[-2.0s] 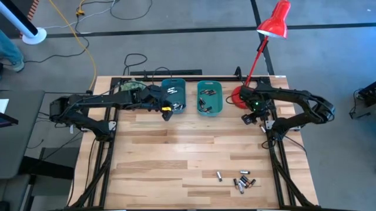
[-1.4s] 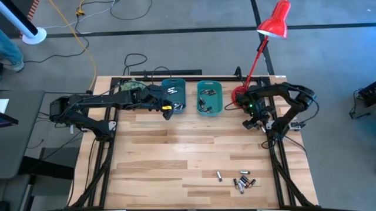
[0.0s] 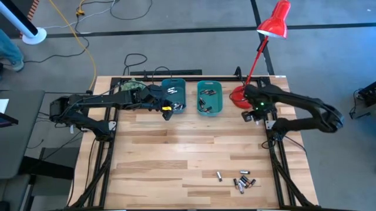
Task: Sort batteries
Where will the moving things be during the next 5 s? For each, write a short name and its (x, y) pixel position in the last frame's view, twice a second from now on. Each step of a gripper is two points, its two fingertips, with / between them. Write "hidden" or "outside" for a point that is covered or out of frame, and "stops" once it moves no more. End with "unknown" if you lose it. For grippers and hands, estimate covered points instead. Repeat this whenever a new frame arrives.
silver battery: (257, 121) hidden hidden hidden hidden hidden hidden hidden (176, 97) (180, 97) (182, 97)
robot's left gripper: (173, 103)/(175, 106) (173, 105)/(176, 108) (175, 116)/(177, 119) (166, 124)/(168, 127) (166, 135)/(167, 138) (162, 136)/(163, 139) (162, 132)/(163, 136) (162, 132)/(163, 135) (163, 132)/(164, 136) (176, 135)/(177, 139) (205, 148)/(205, 153)
robot's right gripper: (256, 121)/(257, 121) (249, 117)/(250, 117) (234, 116)/(235, 116) (211, 119)/(212, 118) (180, 102)/(180, 101) (174, 98)/(175, 98) (177, 102)/(178, 100) (178, 102)/(180, 100) (189, 94)/(192, 90) (224, 121)/(227, 118) (252, 141)/(255, 138)

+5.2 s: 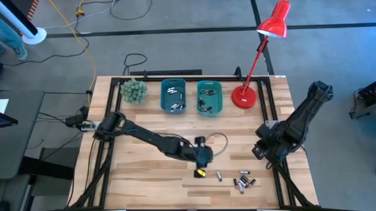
silver battery: (219, 176) hidden hidden hidden (219, 176) (219, 176) (219, 175) (226, 164) hidden hidden hidden
robot's left gripper: (211, 156)/(211, 161) (223, 174)/(221, 179) (222, 175)/(220, 180) (221, 173)/(218, 177) (221, 174)/(218, 177) (219, 175)/(216, 178) (216, 174)/(215, 176) (224, 150)/(224, 152) (187, 94)/(188, 96) (178, 98)/(178, 99) (172, 98)/(173, 100)
robot's right gripper: (255, 145)/(257, 142) (254, 154)/(257, 151) (255, 157)/(257, 154) (257, 158)/(259, 155) (257, 156)/(260, 153) (257, 155)/(260, 153) (257, 155)/(260, 152) (257, 155)/(260, 153) (256, 154)/(259, 152) (253, 148)/(257, 147) (251, 144)/(254, 144)

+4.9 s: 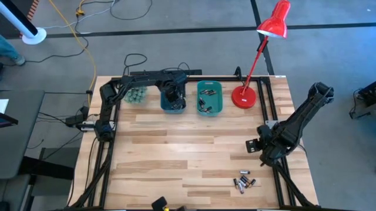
robot's left gripper: (172, 98)/(173, 100) (173, 96)/(175, 100) (185, 84)/(187, 87) (209, 114)/(210, 119) (212, 150)/(213, 154) (196, 168)/(199, 172) (194, 173)/(197, 177) (195, 170)/(198, 174) (195, 169)/(198, 173) (194, 169)/(197, 173) (184, 170)/(186, 174)
robot's right gripper: (251, 144)/(254, 144) (250, 144)/(254, 143) (248, 146)/(252, 145) (244, 156)/(247, 153) (248, 163)/(250, 160) (249, 165)/(251, 161) (249, 174)/(250, 167) (252, 177)/(251, 168) (247, 174)/(247, 166) (244, 170)/(244, 167) (247, 160)/(247, 159)

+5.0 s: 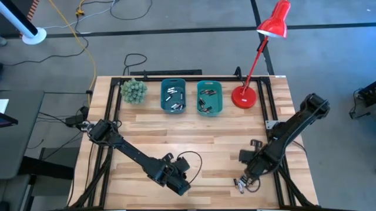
silver battery: hidden (231, 139) hidden hidden hidden hidden hidden hidden (172, 97) stops
robot's left gripper: (184, 170)/(186, 174) (171, 147)/(172, 150) (162, 136)/(163, 138) (152, 132)/(153, 134) (148, 131)/(149, 133) (147, 131)/(148, 133) (147, 131)/(148, 133) (148, 131)/(149, 133) (149, 130)/(150, 132) (155, 129)/(156, 132) (178, 139)/(178, 142)
robot's right gripper: (247, 160)/(247, 159) (233, 142)/(234, 141) (198, 114)/(198, 113) (176, 102)/(176, 101) (174, 102)/(174, 101) (175, 102)/(176, 100) (175, 102)/(178, 99) (175, 96)/(178, 93) (187, 100)/(190, 95) (218, 119)/(222, 115) (243, 142)/(247, 138)

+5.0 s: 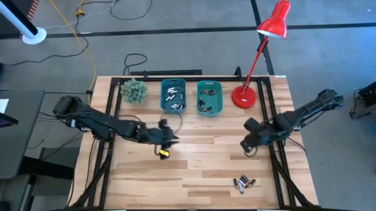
robot's left gripper: (178, 139)/(178, 142) (213, 156)/(213, 160) (233, 173)/(232, 176) (238, 170)/(237, 173) (226, 156)/(226, 158) (214, 153)/(214, 154) (198, 152)/(198, 153) (188, 162)/(188, 163) (188, 161)/(188, 162) stops
robot's right gripper: (243, 142)/(247, 138) (254, 151)/(257, 147) (257, 155)/(260, 150) (257, 156)/(261, 152) (256, 170)/(259, 167) (259, 173)/(262, 170) (262, 177)/(264, 174) (259, 173)/(261, 170) (248, 178)/(252, 171) (257, 185)/(257, 178) (256, 184)/(253, 178)

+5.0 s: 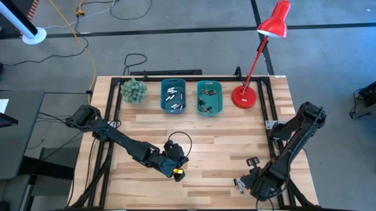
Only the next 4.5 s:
robot's left gripper: (189, 159)/(189, 160) (189, 159)/(189, 160) (189, 159)/(189, 160) (189, 159)/(189, 160) (189, 159)/(189, 160) (185, 156)/(185, 157) (171, 141)/(171, 142) (168, 139)/(168, 140) stops
robot's right gripper: (256, 184)/(253, 178) (257, 184)/(254, 178) (255, 185)/(252, 180) (256, 183)/(256, 182) (263, 173)/(263, 173) (241, 148)/(241, 147) (209, 105)/(209, 105) (204, 103)/(205, 103) (205, 103)/(208, 102) (204, 97)/(208, 94)

